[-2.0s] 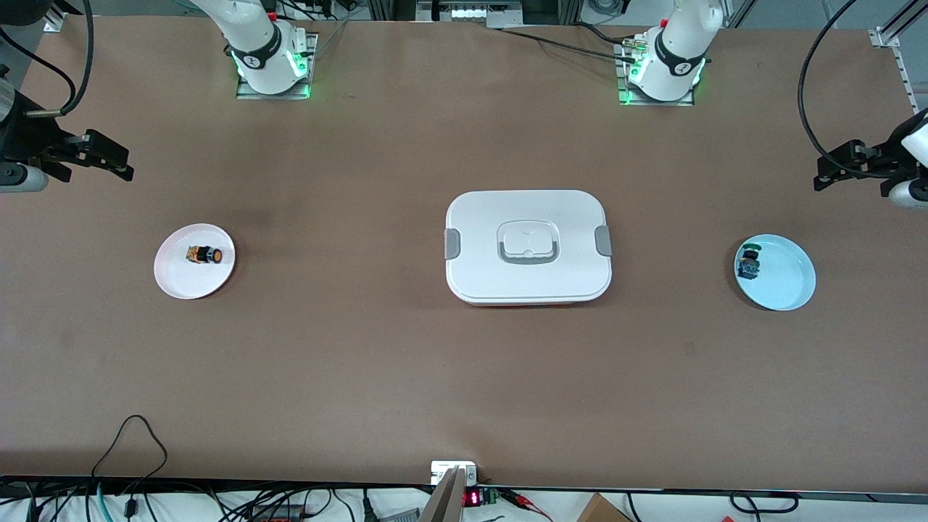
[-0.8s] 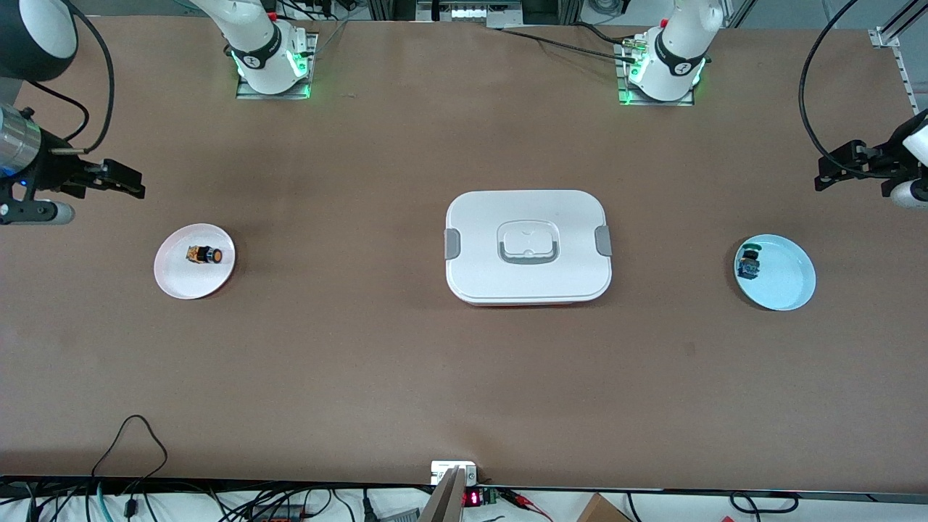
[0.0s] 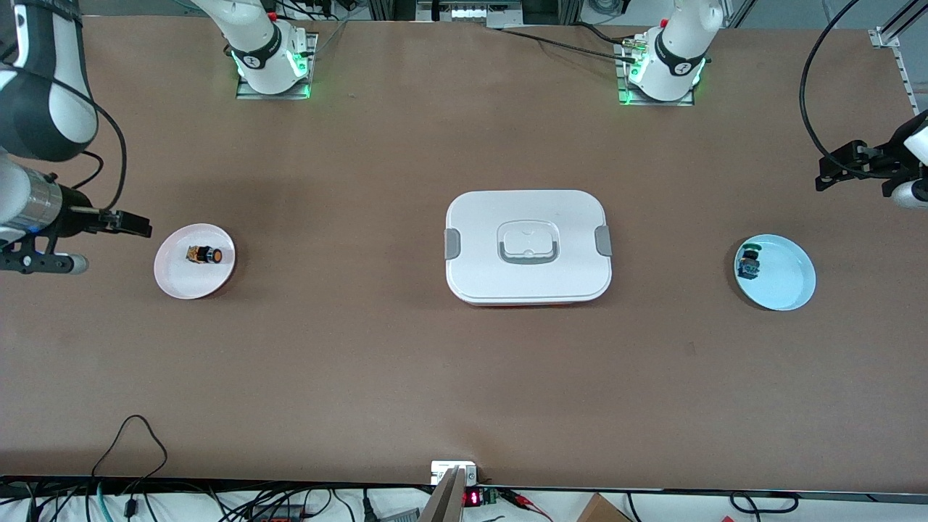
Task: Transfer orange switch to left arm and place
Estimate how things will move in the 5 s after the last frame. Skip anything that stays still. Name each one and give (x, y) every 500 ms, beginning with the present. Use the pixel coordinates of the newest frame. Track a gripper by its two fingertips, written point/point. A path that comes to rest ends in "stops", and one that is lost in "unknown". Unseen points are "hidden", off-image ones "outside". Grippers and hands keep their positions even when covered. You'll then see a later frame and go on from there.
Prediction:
robot's right gripper: (103, 229)/(151, 233) (139, 249)/(182, 253) (174, 246)/(212, 250) (181, 247)/(217, 250) (184, 246)/(220, 250) (184, 249)/(220, 253) (184, 251)/(219, 255) (185, 252)/(221, 257) (192, 255)/(219, 257) (190, 254)/(218, 254) (178, 247)/(208, 243)

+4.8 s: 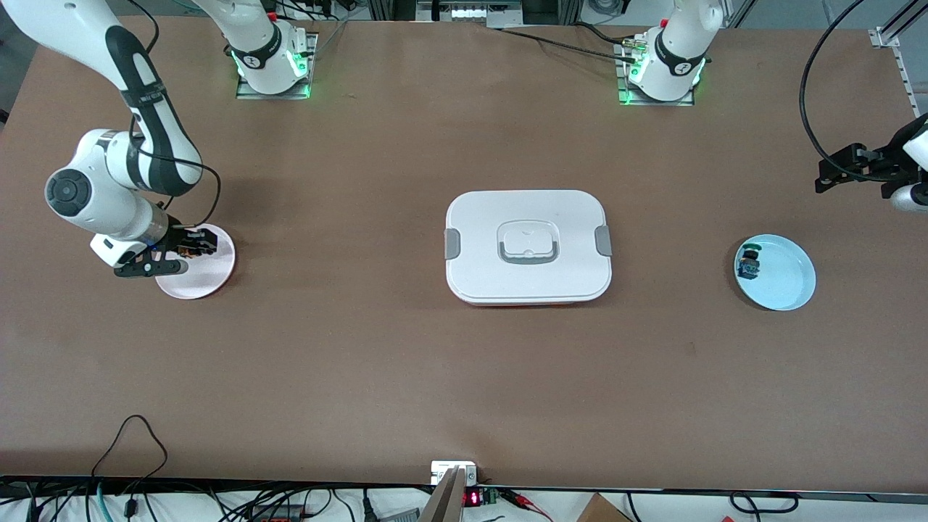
orange and black switch: (197, 244) (178, 241) (197, 248) (269, 218) (342, 184) (402, 164) (461, 146) (519, 129) (530, 128) stops
robot's left gripper: (818, 188)/(879, 193) (818, 188)/(879, 193) (818, 188)/(879, 193) (819, 188)/(880, 194) (834, 187)/(899, 193) (795, 175)/(847, 186) (761, 134)/(771, 155) (714, 157)/(698, 173) (631, 154)/(627, 171) (587, 147)/(588, 164) (548, 145)/(553, 163)
robot's right gripper: (185, 250)/(213, 248) (164, 252)/(195, 244) (183, 263)/(217, 244) (270, 240)/(293, 203) (350, 211)/(359, 165) (437, 168)/(437, 119) (484, 157)/(483, 107) (529, 154)/(529, 105) (547, 151)/(549, 102) (541, 161)/(545, 113) (543, 160)/(546, 112)

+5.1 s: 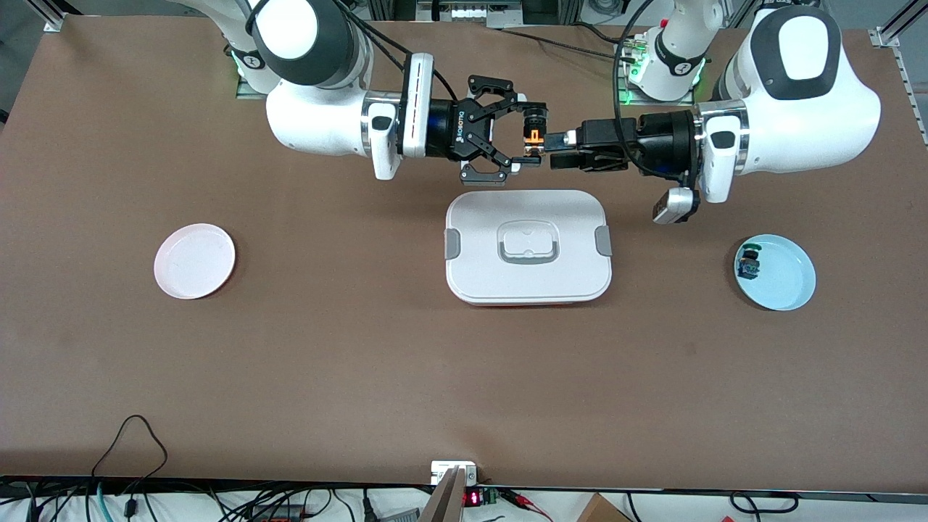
orange and black switch: (534, 133) (534, 133) (534, 133) (532, 136) (532, 136) (532, 136) (600, 146) (677, 158) (739, 181) (767, 215) (785, 245)
robot's left gripper: (544, 144)/(550, 161) (527, 136)/(535, 152) (538, 134)/(543, 146) (535, 131)/(539, 143) (533, 133)/(537, 141) (534, 134)/(537, 142) (577, 144)/(582, 153) (674, 153)/(682, 161) (750, 175)/(767, 178) (777, 217)/(796, 219) (776, 245)/(795, 248)
robot's right gripper: (543, 160)/(546, 112) (543, 160)/(546, 112) (543, 160)/(546, 112) (541, 162)/(546, 115) (541, 163)/(545, 115) (536, 169)/(541, 107) (515, 184)/(524, 120) (440, 210)/(449, 148) (362, 228)/(366, 169) (310, 233)/(319, 180) (252, 237)/(282, 209)

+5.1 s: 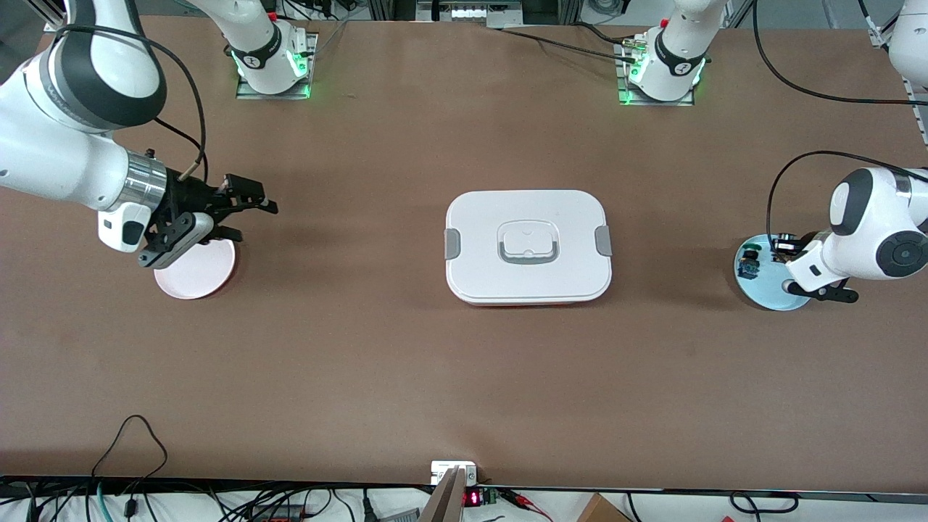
orange and black switch: (786, 248) (790, 262) stops
robot's left gripper: (777, 248)/(796, 250) (781, 262)/(799, 264) (785, 266)/(807, 269) (803, 282)/(847, 290) (819, 279)/(867, 291) (811, 253)/(862, 268) (794, 219)/(848, 227) (792, 200)/(844, 196) (788, 188)/(841, 183) (785, 187)/(838, 183) (797, 189)/(851, 184)
robot's right gripper: (241, 235)/(275, 211) (179, 206)/(226, 200) (90, 200)/(142, 195) (101, 199)/(154, 202) (107, 208)/(159, 210) (98, 200)/(152, 202) (81, 192)/(138, 195) (81, 185)/(138, 187) (80, 182)/(138, 182) stops

